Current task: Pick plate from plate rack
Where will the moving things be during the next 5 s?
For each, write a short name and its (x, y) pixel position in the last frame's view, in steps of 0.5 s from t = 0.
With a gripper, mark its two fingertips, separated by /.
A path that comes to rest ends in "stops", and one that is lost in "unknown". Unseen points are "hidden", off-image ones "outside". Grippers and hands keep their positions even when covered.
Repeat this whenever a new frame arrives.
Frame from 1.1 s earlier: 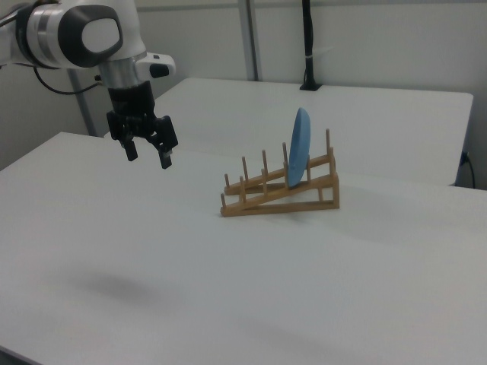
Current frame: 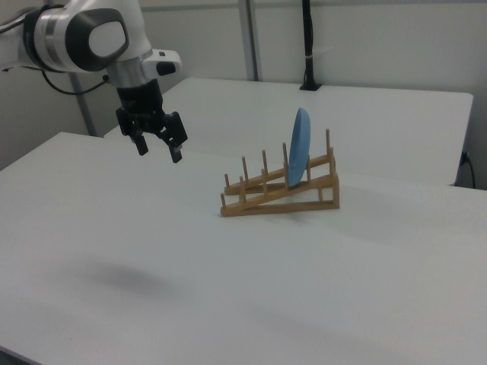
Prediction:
blue plate: (299, 148) (299, 148) (299, 148) (299, 148) (299, 148) (299, 148) (300, 148) (297, 136) (294, 120) (260, 138) (217, 167)
gripper: (178, 161)/(147, 154) (204, 151)/(170, 149) (240, 128)/(208, 131) (274, 130)/(251, 134) (293, 139)/(276, 138) (306, 143)/(292, 142) (307, 142)/(300, 142) (309, 137)/(308, 137) (310, 118)/(308, 118) (304, 111)/(302, 111) (252, 157)/(251, 157)

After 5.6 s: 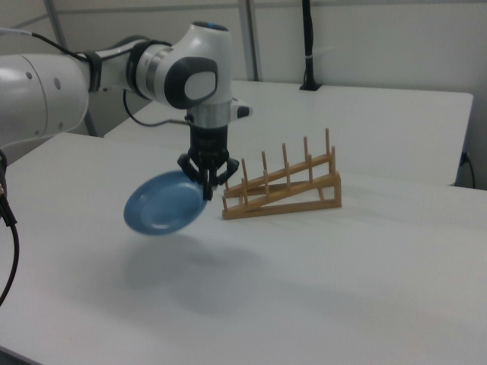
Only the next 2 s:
blue plate: (166, 202) (168, 227) (170, 251) (171, 266) (171, 266)
gripper: (210, 200)/(208, 200) (215, 245)/(213, 245) (216, 255)/(209, 255) (217, 209)/(182, 208) (173, 150)/(141, 146)

